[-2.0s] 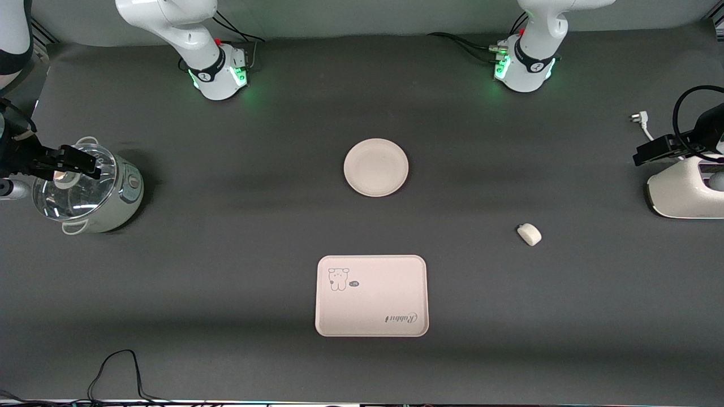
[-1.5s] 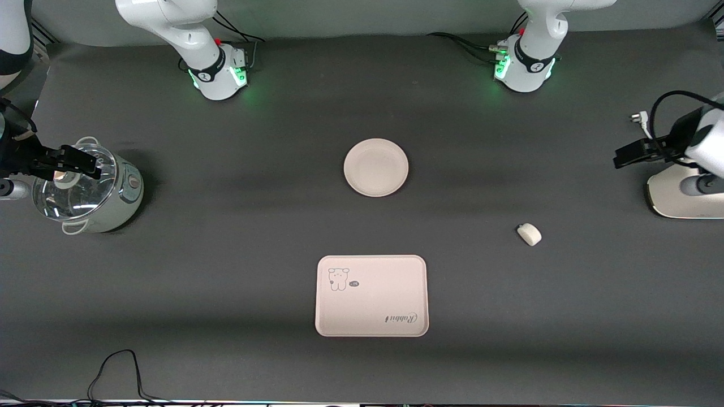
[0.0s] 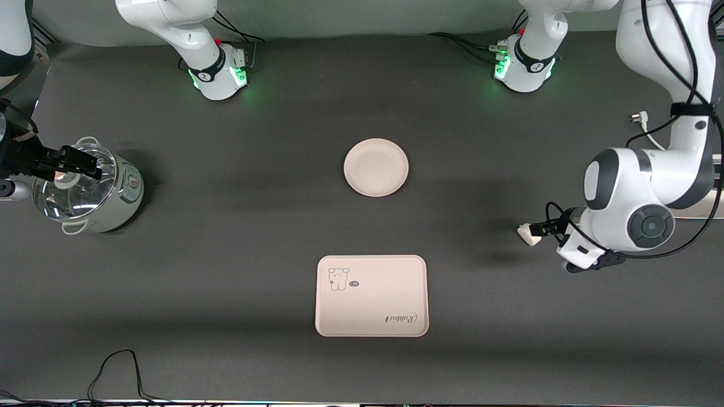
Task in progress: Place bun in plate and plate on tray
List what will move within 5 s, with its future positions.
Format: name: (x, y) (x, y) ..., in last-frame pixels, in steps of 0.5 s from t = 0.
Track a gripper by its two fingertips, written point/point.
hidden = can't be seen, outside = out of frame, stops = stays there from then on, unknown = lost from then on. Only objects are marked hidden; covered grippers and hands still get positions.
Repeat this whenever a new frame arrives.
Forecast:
small white bun: (528, 234) (528, 234) (528, 234) (538, 226) (561, 209) (584, 192) hidden hidden hidden hidden hidden
robot's left gripper: (536, 227)/(569, 219) (519, 231)/(549, 223) (515, 234)/(541, 227) (521, 232)/(531, 229) (536, 227)/(547, 224) (571, 184)/(585, 180) (477, 162)/(491, 157) (389, 155)/(402, 152) (376, 173)/(387, 170) (373, 179)/(383, 176) (372, 179)/(388, 174)

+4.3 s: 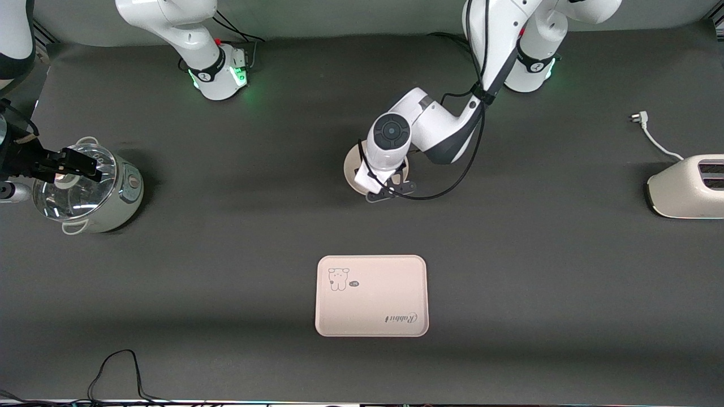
robot's left gripper: (372, 177)/(382, 175) (374, 178)/(386, 174) (373, 183)/(402, 173) (477, 202)/(512, 187) (573, 208)/(615, 198) (626, 196)/(672, 187) (631, 177)/(676, 168) (628, 175)/(672, 167) (627, 175)/(671, 167) stops
robot's right gripper: (56, 179)/(98, 178) (56, 179)/(98, 178) (56, 179)/(99, 178) (64, 180)/(107, 178) (129, 162)/(171, 153) (254, 121)/(295, 115) (307, 113)/(347, 108) (321, 154)/(354, 153) (327, 177)/(355, 176) (330, 177)/(357, 176) (332, 175)/(357, 173)

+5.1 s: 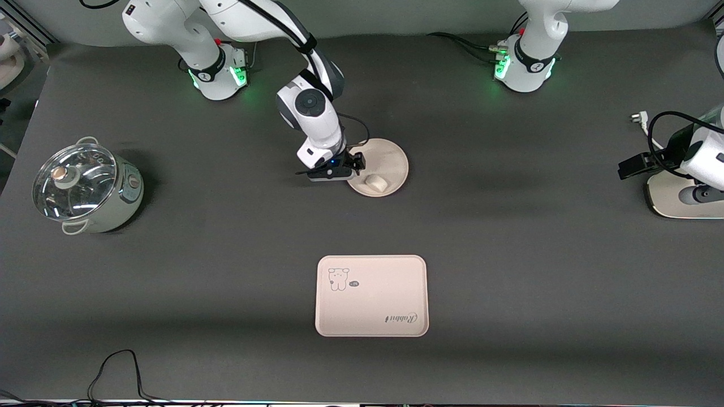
small white bun: (377, 182) (374, 188) (373, 191) (373, 187) (371, 203) (368, 237) (376, 281) (375, 305) (370, 309) stops
round white plate: (376, 167) (376, 172) (377, 176) (378, 171) (377, 185) (375, 218) (384, 261) (384, 286) (379, 293) stops
robot's right gripper: (332, 175)/(357, 174) (342, 176)/(348, 176) (346, 176)/(347, 176) (343, 173)/(345, 173) (340, 162)/(341, 162) (334, 209)/(335, 209) (345, 261)/(346, 261) (349, 282)/(351, 282) (346, 286)/(348, 287) (334, 281)/(355, 285) (278, 250)/(313, 252)

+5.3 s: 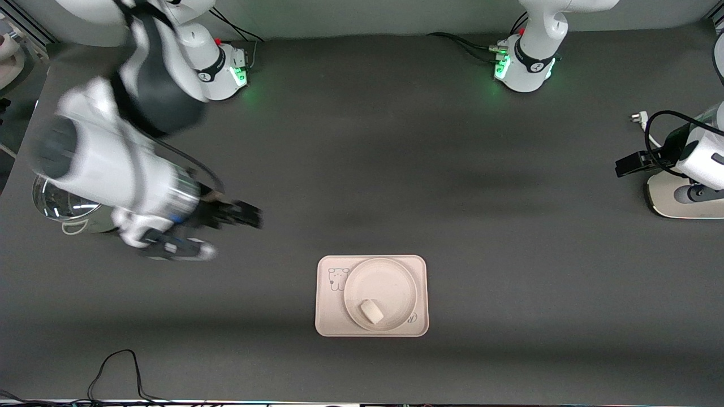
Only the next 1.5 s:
robot's left gripper: (620, 172)/(664, 165) (621, 171)/(665, 163) (629, 161)/(675, 153) (634, 161)/(680, 153)
robot's right gripper: (216, 222)/(253, 222) (107, 178)/(148, 173) (53, 178)/(95, 175) (47, 177)/(88, 176)

